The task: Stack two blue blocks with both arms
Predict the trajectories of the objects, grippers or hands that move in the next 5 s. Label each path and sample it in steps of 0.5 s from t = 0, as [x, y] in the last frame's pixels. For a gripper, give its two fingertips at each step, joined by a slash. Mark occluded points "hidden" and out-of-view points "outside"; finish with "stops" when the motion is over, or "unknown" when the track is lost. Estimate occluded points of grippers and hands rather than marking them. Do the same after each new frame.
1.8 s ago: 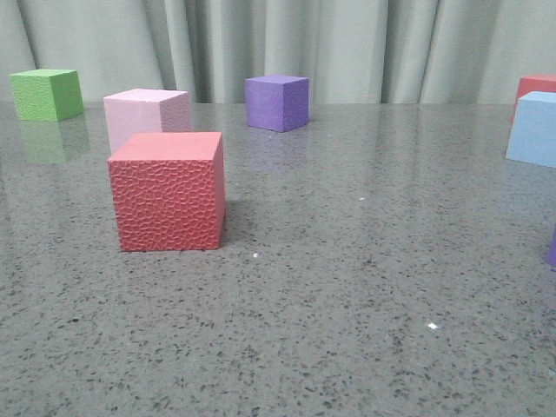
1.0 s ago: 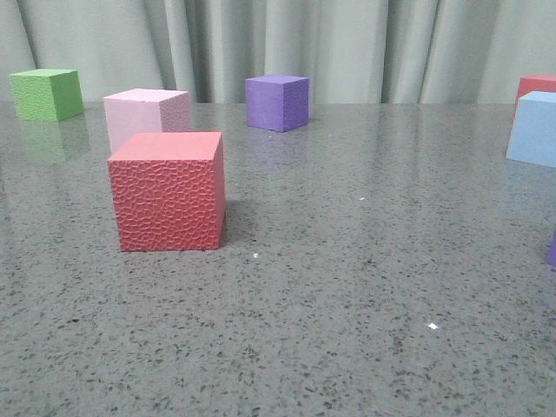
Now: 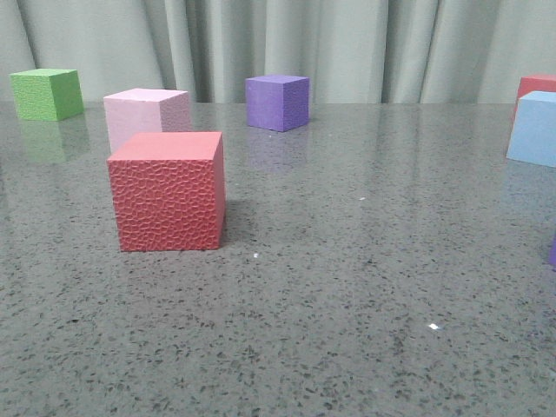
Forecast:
light blue block: [541, 129] [541, 129] [541, 129] [541, 129] [541, 129] [541, 129] [541, 129] [541, 129] [541, 129] [541, 129] [532, 102]
robot's right gripper: outside outside outside outside outside outside outside [530, 86]/outside [523, 105]/outside [524, 116]/outside [528, 118]/outside

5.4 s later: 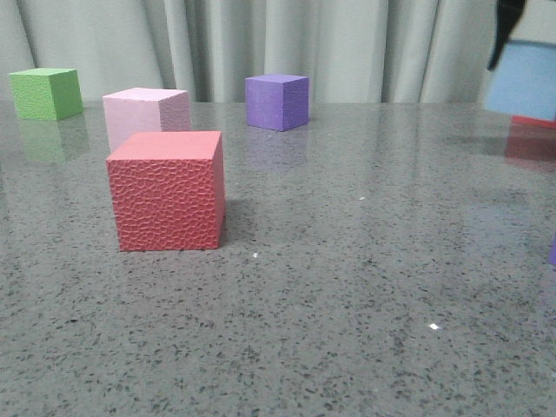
light blue block: [524, 80] [442, 95] [361, 110] [328, 115] [326, 119] [324, 130] stops
robot's right gripper: [499, 68]/[554, 82] [373, 36]/[422, 52] [306, 98]/[354, 109] [302, 106]/[350, 116] [296, 102]/[350, 113] [295, 93]/[351, 106] outside outside outside outside outside

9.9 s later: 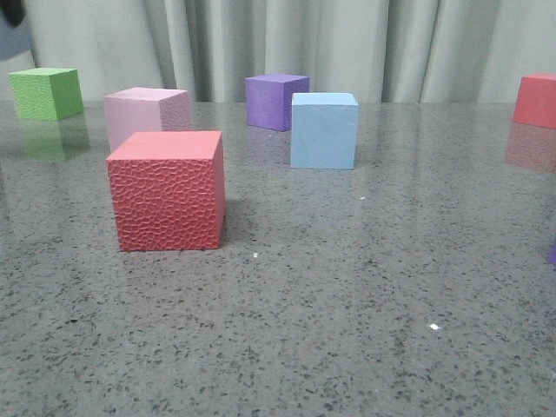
light blue block: [2, 28] hidden [258, 3] [284, 12] [310, 20] [317, 30] [317, 35] [318, 43] [319, 55] [324, 63] [329, 66]
robot's left gripper: outside outside outside outside outside outside outside [291, 22]/[334, 15] [291, 23]/[334, 15] [291, 25]/[342, 15] [287, 26]/[349, 14]

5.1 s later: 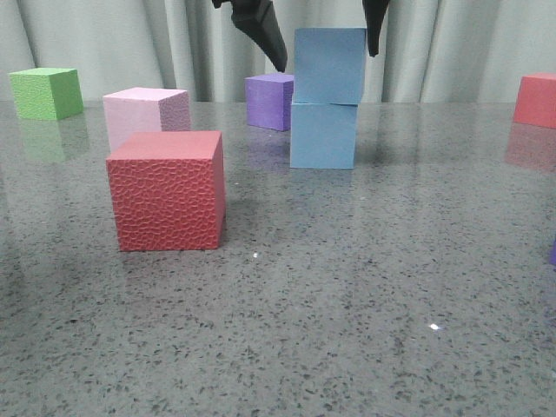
robot's left gripper: [284, 28]/[349, 16] outside outside outside outside outside outside outside outside outside outside

